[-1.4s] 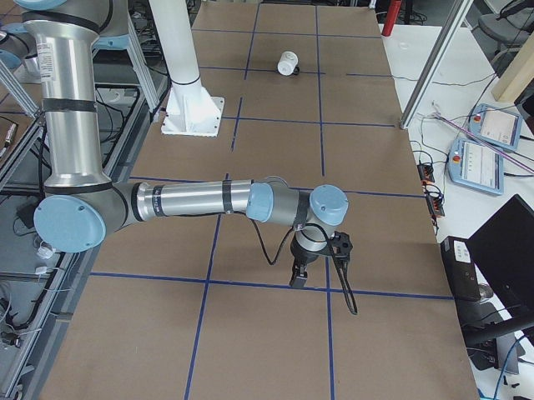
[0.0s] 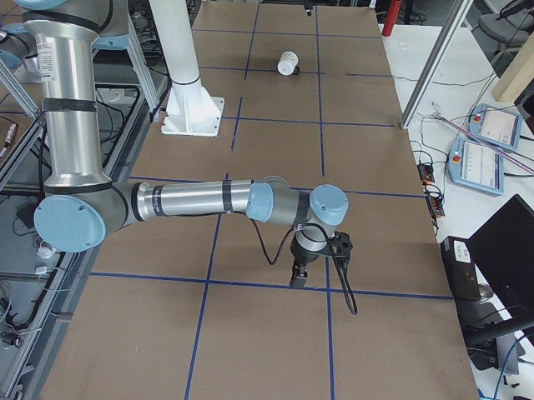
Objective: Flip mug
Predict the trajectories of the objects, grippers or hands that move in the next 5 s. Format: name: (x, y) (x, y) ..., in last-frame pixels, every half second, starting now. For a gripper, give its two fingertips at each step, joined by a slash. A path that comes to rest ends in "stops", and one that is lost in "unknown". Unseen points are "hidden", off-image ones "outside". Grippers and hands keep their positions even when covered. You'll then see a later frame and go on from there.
white mug: (288, 63) (288, 63) (288, 63) (288, 63) (287, 64) (287, 65) (288, 66) (292, 67) (296, 75) (300, 83) (294, 106)
right gripper: (310, 14)/(310, 16) (300, 26)/(300, 27) (296, 35)/(296, 37) (292, 43)/(292, 46) (289, 50)/(289, 53) (285, 56)/(285, 59) (286, 60)/(286, 63) (292, 62)/(292, 64) (299, 73)/(298, 73) (306, 85)/(305, 82) (299, 111)/(298, 108)

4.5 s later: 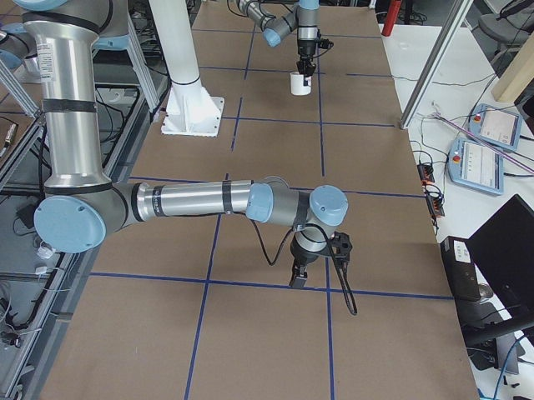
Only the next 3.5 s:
white mug: (300, 83) (294, 106) (291, 112) (288, 115) stops
right gripper: (306, 85)/(305, 82) (299, 111)/(298, 108) (298, 111)/(295, 108) (298, 108)/(294, 105) (308, 60)/(306, 58) (316, 17)/(315, 15) outside outside

